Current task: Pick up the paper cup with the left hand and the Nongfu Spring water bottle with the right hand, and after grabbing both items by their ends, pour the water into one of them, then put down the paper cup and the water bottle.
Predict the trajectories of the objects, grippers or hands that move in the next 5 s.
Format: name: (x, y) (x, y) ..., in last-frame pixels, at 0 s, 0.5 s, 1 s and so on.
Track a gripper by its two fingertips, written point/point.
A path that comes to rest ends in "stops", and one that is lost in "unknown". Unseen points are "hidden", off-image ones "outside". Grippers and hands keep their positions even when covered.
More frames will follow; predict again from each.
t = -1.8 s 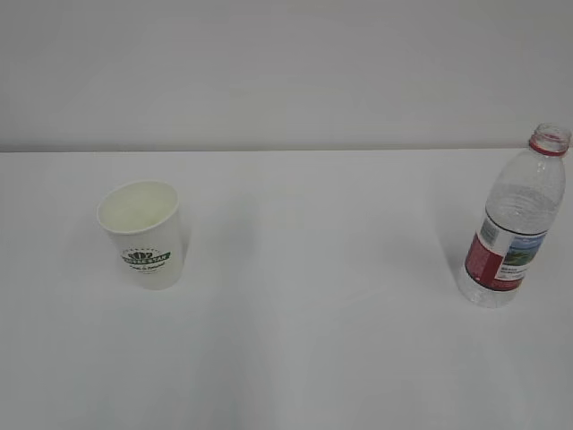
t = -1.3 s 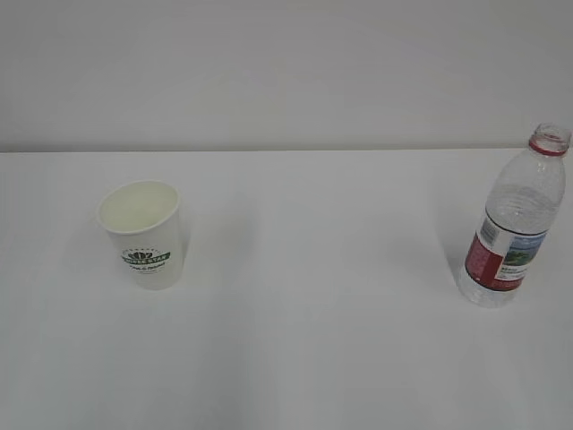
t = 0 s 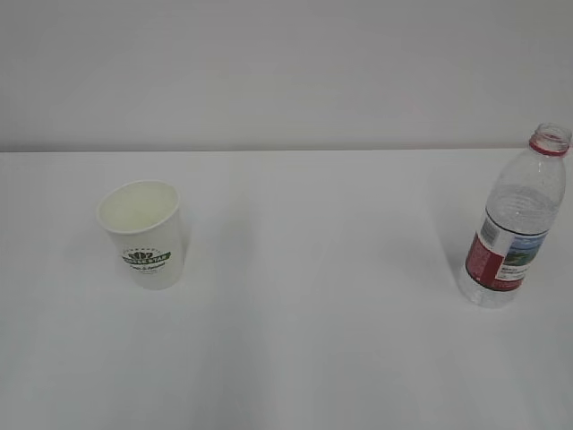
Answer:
robot's left gripper: outside outside outside outside outside outside outside outside outside outside/(14, 175) outside/(36, 187)
robot's right gripper: outside outside outside outside outside outside outside (570, 35)/outside (549, 132)/outside (543, 184)/outside (526, 240)/outside

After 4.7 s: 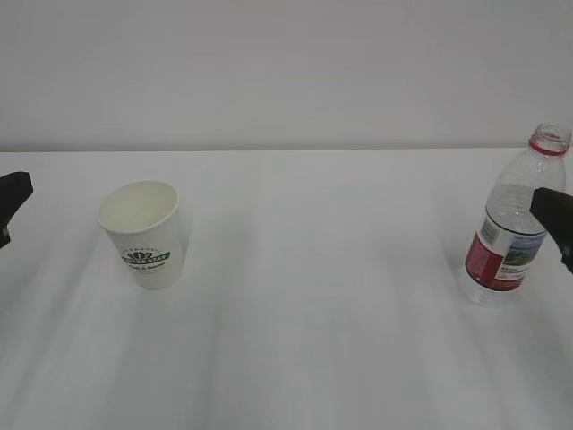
robot's left gripper: outside/(22, 177) (15, 193)/(53, 200) (47, 213)/(81, 222) (55, 243)/(87, 252) (60, 265)/(91, 275) (74, 298)/(102, 310) (75, 299)/(103, 311) (75, 299)/(103, 311) (71, 297)/(99, 308) stops
robot's right gripper: (538, 203)/outside (521, 258)/outside (508, 294)/(559, 292) (506, 326)/(557, 326) (516, 321)/(567, 324) (514, 293)/(566, 298) (500, 264)/(553, 268) (489, 254)/(548, 255) (478, 270)/(534, 269) (475, 247)/(530, 248) (466, 236)/(521, 238)

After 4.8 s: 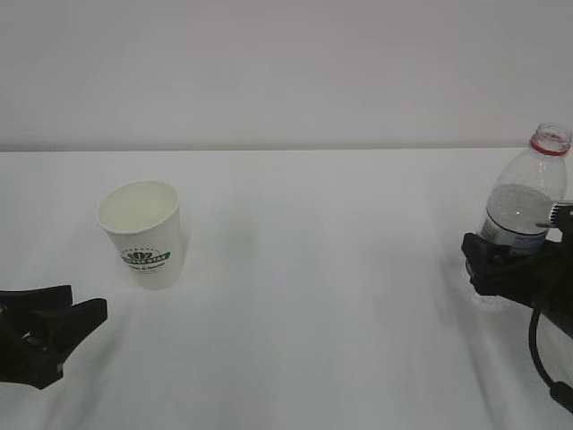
clear water bottle with red label: (514, 220) (514, 220) (518, 219) (518, 217) (523, 217) (533, 214) (536, 212) (533, 211) (533, 211) (536, 210) (538, 209)
robot's left gripper: (70, 296)/(99, 306) (70, 295)/(98, 306) (70, 295)/(98, 306) (70, 295)/(98, 305) (70, 294)/(98, 305) (49, 286)/(91, 296) (62, 284)/(110, 297) (87, 278)/(131, 294) (102, 263)/(144, 280) (124, 249)/(165, 268) (129, 262)/(169, 280)
robot's right gripper: (469, 247)/(524, 248) (466, 231)/(518, 233) (473, 232)/(512, 233) (474, 232)/(511, 233) (473, 234)/(510, 234) (485, 228)/(526, 224) (483, 231)/(523, 225) (482, 231)/(522, 224) (482, 230)/(522, 224) (482, 232)/(522, 226) (487, 224)/(527, 218)

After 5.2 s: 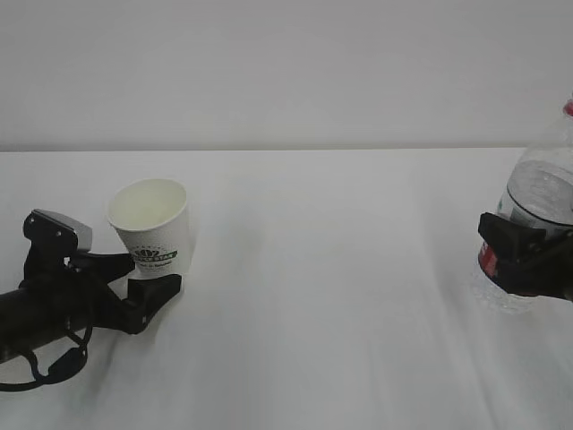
white paper cup: (152, 230) (151, 229) (154, 228) (154, 226) (153, 224) (153, 221) (156, 219) (161, 217) (202, 243) (243, 269) (285, 296)
robot's left gripper: (135, 264)/(174, 282) (140, 244)/(179, 261) (147, 242)/(187, 259) (144, 240)/(184, 256) (147, 230)/(187, 246) (149, 223)/(187, 237) (151, 224)/(184, 236) (161, 218)/(192, 232) (189, 233)/(215, 254) (246, 264)/(270, 291) (287, 293)/(310, 328)
robot's right gripper: (487, 225)/(527, 219) (487, 225)/(527, 219) (487, 225)/(527, 219) (487, 225)/(527, 219) (487, 225)/(527, 219) (487, 225)/(527, 219) (487, 225)/(527, 219) (488, 225)/(528, 219) (494, 223)/(535, 217) (496, 223)/(537, 217) (496, 231)/(537, 226)

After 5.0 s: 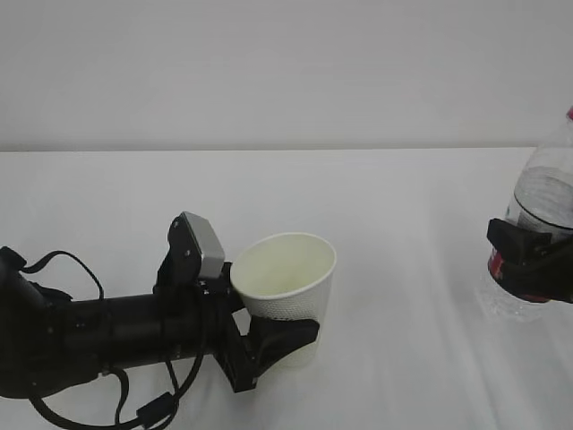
white paper cup: (285, 296) (314, 286) (355, 295) (391, 310) (403, 310) (417, 306) (421, 312) (424, 317) (426, 321) stops
clear water bottle with red label: (547, 215) (564, 208) (571, 210) (571, 217) (571, 219) (571, 217) stops
robot's left gripper: (287, 293)/(310, 328) (309, 273)/(332, 308) (362, 294)/(385, 338) (390, 308)/(415, 355) (393, 307)/(418, 354) (414, 306)/(440, 356) (415, 309)/(439, 361) (415, 311)/(439, 363) (416, 316)/(439, 370) stops
robot's right gripper: (496, 231)/(537, 226) (516, 218)/(559, 212) (533, 220)/outside (532, 237)/outside (546, 228)/outside (546, 233)/outside (549, 235)/outside (551, 239)/outside (551, 239)/outside (551, 239)/outside (552, 233)/outside

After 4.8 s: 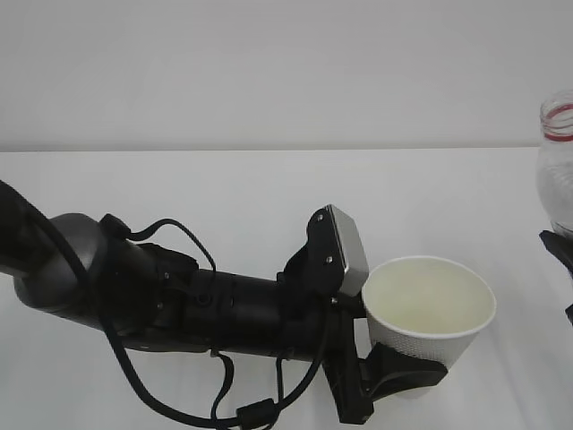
clear water bottle with red label: (571, 219) (571, 208) stops
robot's left gripper: (417, 317)/(439, 370) (417, 319)/(439, 372) (417, 319)/(439, 373) (419, 326)/(438, 381) stops
robot's right gripper: (551, 239)/outside (555, 216)/outside (559, 216)/outside (560, 215)/outside (561, 215)/outside (561, 215)/outside (562, 215)/outside (563, 215)/outside (564, 215)/outside (571, 214)/outside outside

